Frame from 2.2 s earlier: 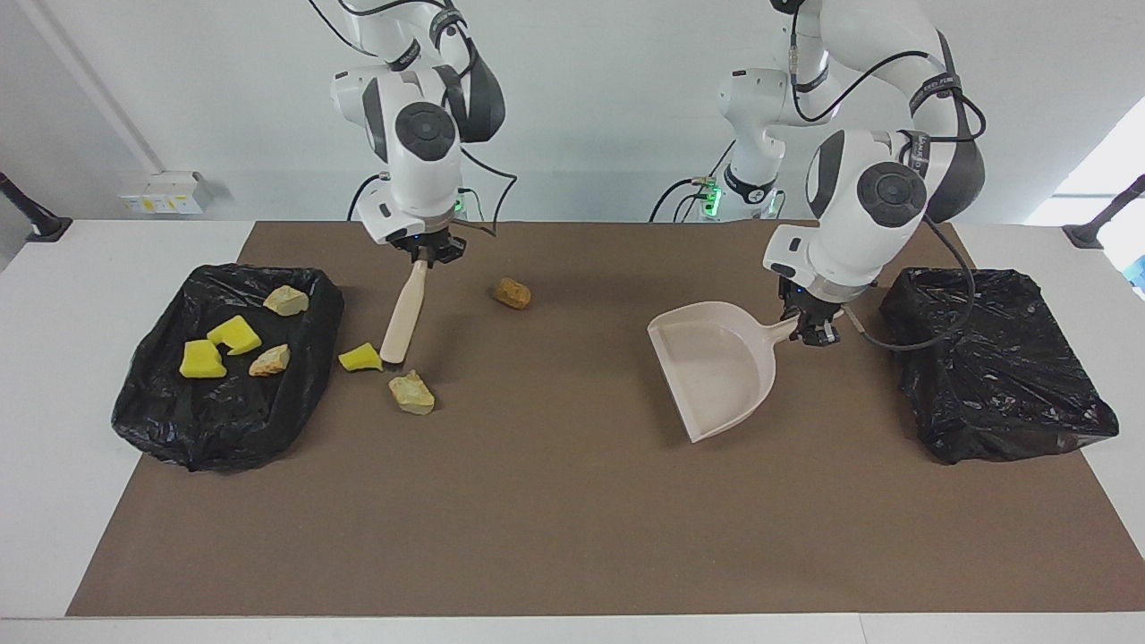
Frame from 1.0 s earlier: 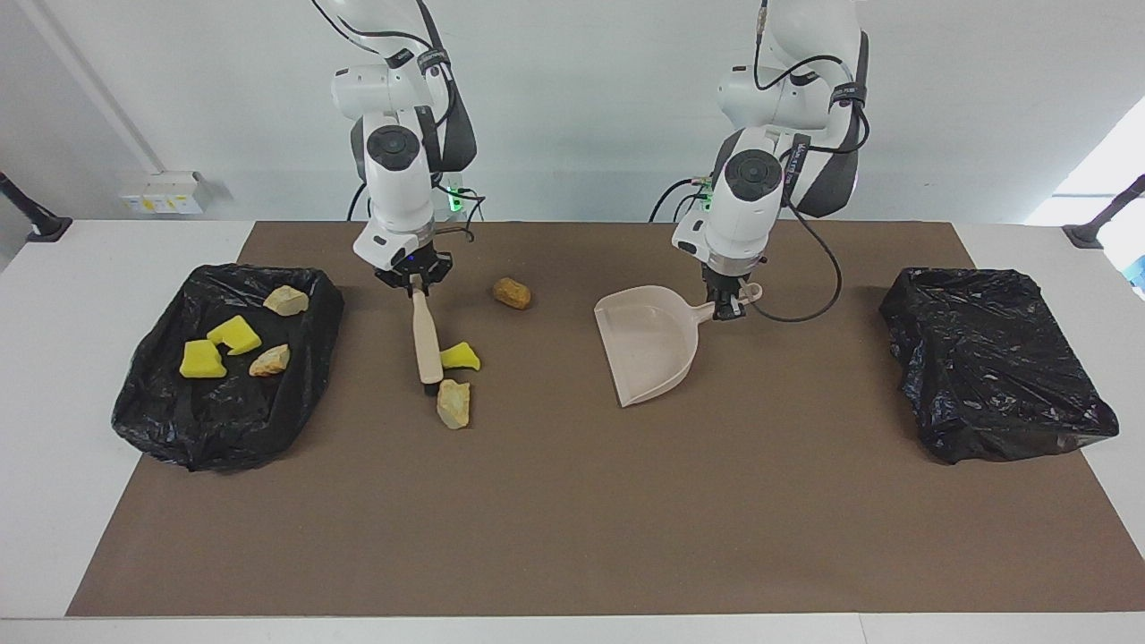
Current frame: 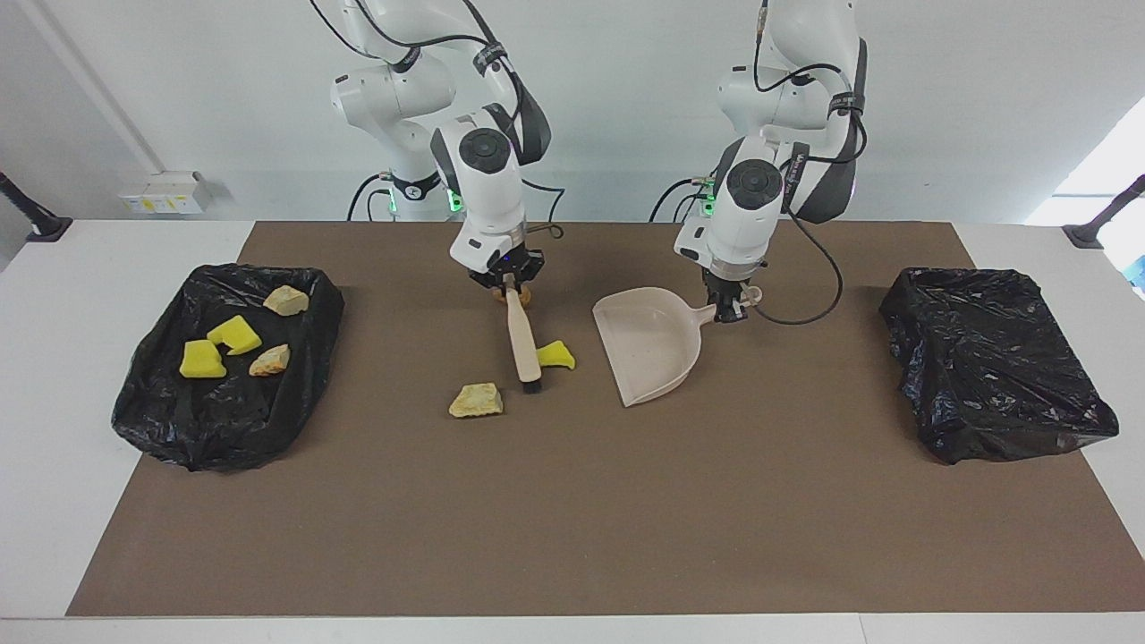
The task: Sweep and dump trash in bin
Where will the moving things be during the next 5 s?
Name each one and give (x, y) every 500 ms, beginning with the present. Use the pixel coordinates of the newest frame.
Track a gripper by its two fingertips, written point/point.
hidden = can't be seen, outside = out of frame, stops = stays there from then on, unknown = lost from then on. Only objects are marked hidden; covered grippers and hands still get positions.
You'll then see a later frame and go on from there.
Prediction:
beige hand brush: (522, 336) (564, 331) (578, 308) (542, 274) (526, 259) (508, 244) (532, 301) (557, 325) (611, 330) (556, 337) (446, 369)
yellow sponge piece: (555, 356) (596, 354) (657, 356) (657, 356) (657, 356) (657, 356) (657, 356) (659, 356) (668, 356) stops
brown bread roll: (512, 292) (512, 292) (512, 292) (512, 292) (512, 292) (516, 296) (549, 330) (578, 348) (634, 352) stops
robot's right gripper: (499, 295)/(512, 292) (577, 283)/(589, 281) (572, 261)/(585, 261) (546, 222)/(558, 224) (535, 205)/(544, 212) (540, 222)/(549, 229) (557, 265)/(567, 270) (573, 294)/(584, 298) (605, 286)/(617, 284) (546, 285)/(559, 282) (444, 321)/(458, 321)

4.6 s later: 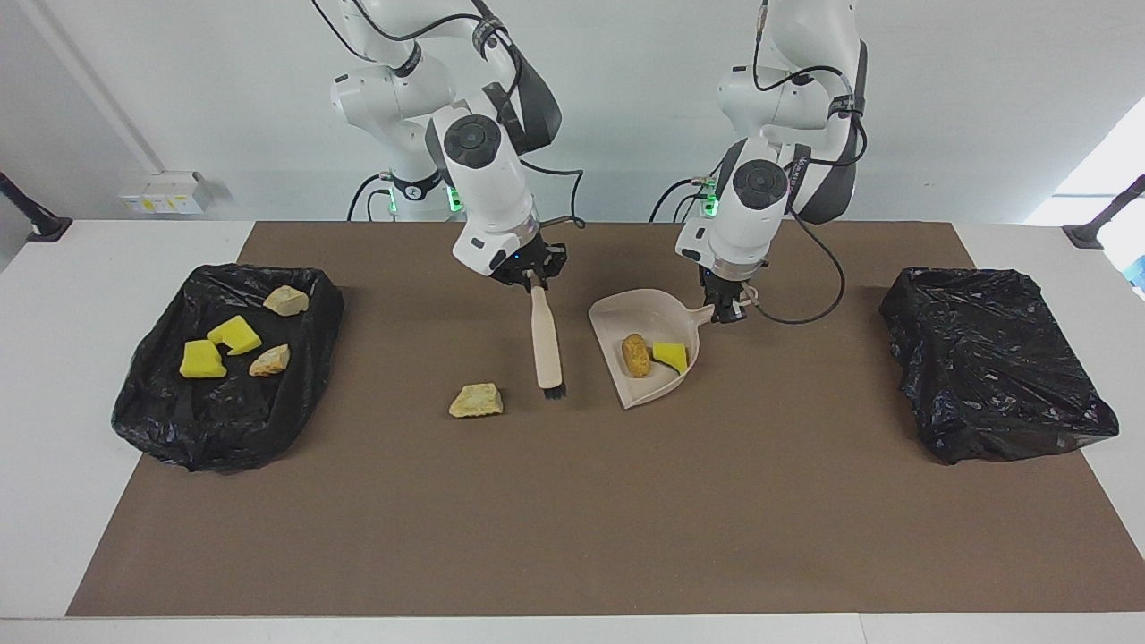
beige hand brush: (546, 338) (429, 374) (436, 384) (523, 376) (581, 362) (583, 365) (551, 349) (594, 304) (607, 290) (598, 283) (598, 283)
beige dustpan: (651, 343) (651, 343) (651, 343) (651, 343) (651, 344) (651, 345) (657, 352) (714, 360) (828, 345) (952, 340) (1028, 326)
yellow sponge piece: (669, 356) (669, 356) (669, 356) (669, 356) (671, 353) (675, 347) (682, 351) (741, 354) (850, 336) (964, 331) (1051, 316)
brown bread roll: (635, 354) (635, 354) (635, 354) (636, 354) (642, 352) (653, 345) (660, 352) (719, 356) (832, 342) (950, 336) (1033, 323)
pale pastry with striped top: (476, 401) (476, 401) (491, 394) (549, 371) (607, 350) (626, 345) (632, 356) (692, 365) (809, 358) (930, 358) (1007, 340)
robot's left gripper: (709, 308)/(716, 321) (709, 308)/(716, 321) (709, 308)/(716, 321) (709, 308)/(716, 321) (709, 308)/(717, 321) (707, 304)/(716, 316) (707, 305)/(718, 316) (759, 299)/(773, 310) (853, 273)/(869, 282) (955, 265)/(974, 271) (1059, 247)/(1079, 254)
robot's right gripper: (533, 289)/(546, 287) (428, 325)/(442, 324) (418, 339)/(431, 338) (501, 334)/(513, 331) (591, 315)/(602, 311) (567, 321)/(579, 318) (536, 304)/(548, 302) (582, 264)/(594, 264) (597, 252)/(609, 252) (582, 246)/(620, 246) (539, 237)/(588, 234)

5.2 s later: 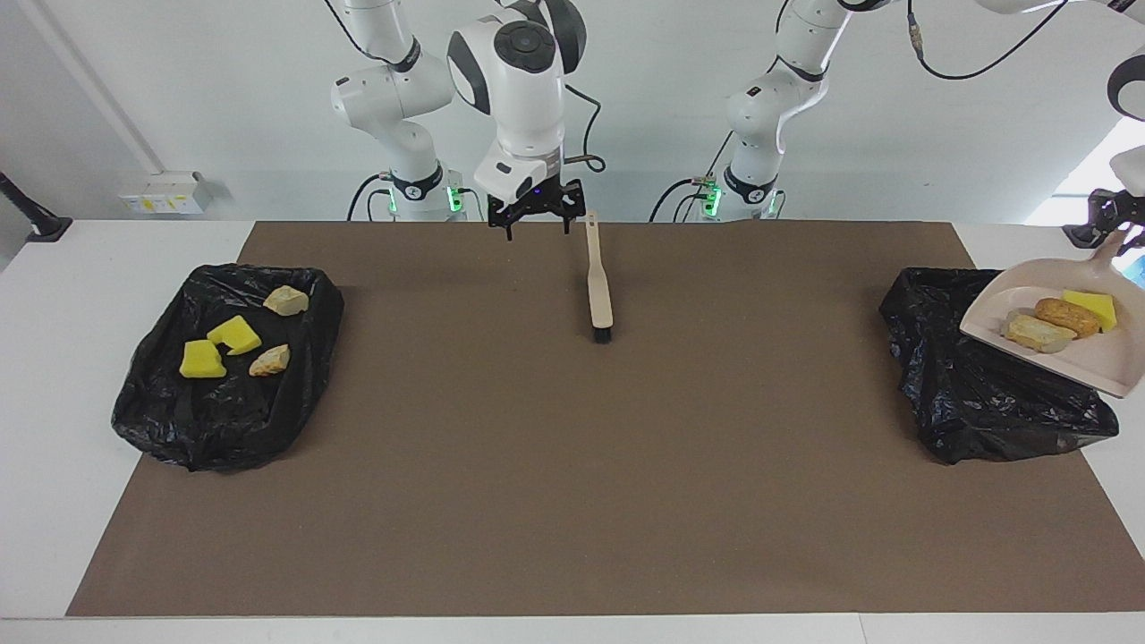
beige dustpan: (1059, 320) (1074, 323) (1097, 323) (1114, 323) (1107, 322) (1093, 319) (1087, 318) (1089, 311) (1065, 316) (991, 344) (884, 361)
yellow sponge piece: (1090, 310) (1090, 320) (1089, 327) (1090, 329) (1076, 328) (1050, 329) (1025, 331) (1015, 337) (1022, 342) hidden (1022, 342)
brown bread roll: (1068, 317) (1025, 334) (990, 350) (977, 356) (977, 356) (977, 356) (977, 356) (977, 356) (977, 356) hidden (977, 356)
pale pastry with striped top: (1038, 333) (1001, 367) (980, 388) stops
robot's left gripper: (1098, 243)/(1120, 251) outside outside outside outside outside outside outside (1143, 224)/outside (1035, 256)/(1058, 263) (899, 275)/(921, 280)
robot's right gripper: (516, 237)/(567, 231) (403, 252)/(462, 238) (317, 258)/(381, 246) (273, 243)/(339, 239) (265, 232)/(331, 231) (244, 220)/(311, 220) stops

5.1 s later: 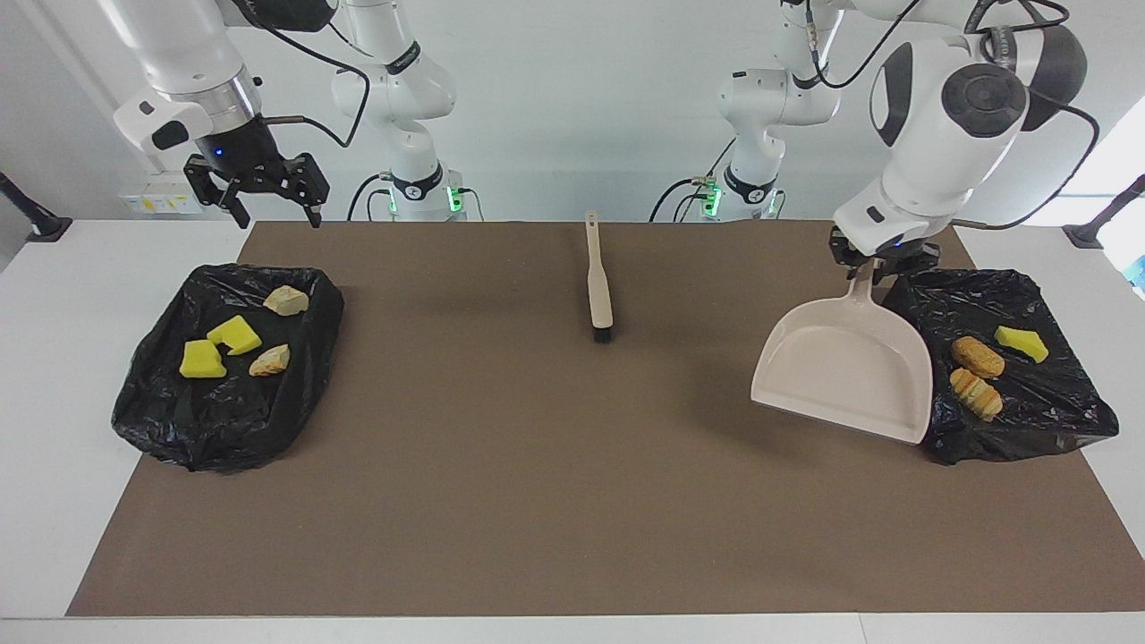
beige dustpan: (844, 361) (717, 394) (614, 424) (598, 431) (589, 444) stops
robot's left gripper: (858, 276)/(879, 280) (715, 312)/(734, 315) (612, 349)/(630, 351) (593, 360)/(609, 362) (579, 375)/(595, 376) (582, 378)/(600, 379) (581, 380)/(631, 383) (640, 379)/(691, 379) (718, 362)/(772, 365) (798, 331)/(852, 341) (867, 289)/(923, 298)

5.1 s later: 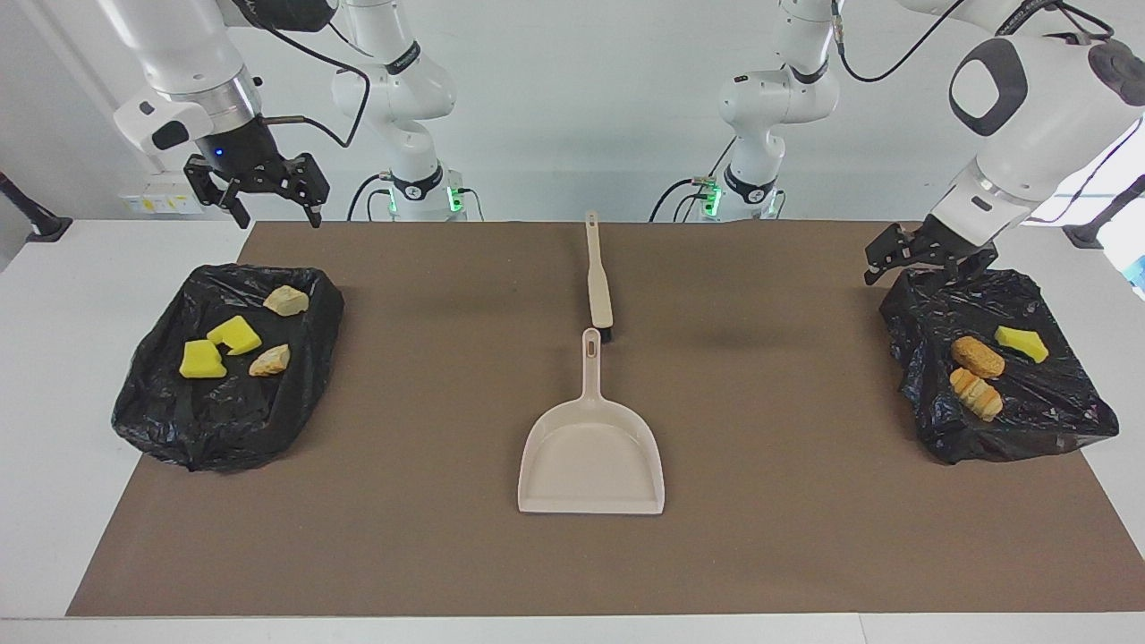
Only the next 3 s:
robot's left gripper: (872, 281)/(928, 290) (887, 236)/(944, 238) (882, 228)/(938, 229) (888, 220)/(945, 221) (890, 212)/(947, 213) (896, 208)/(956, 210) (898, 207)/(959, 210)

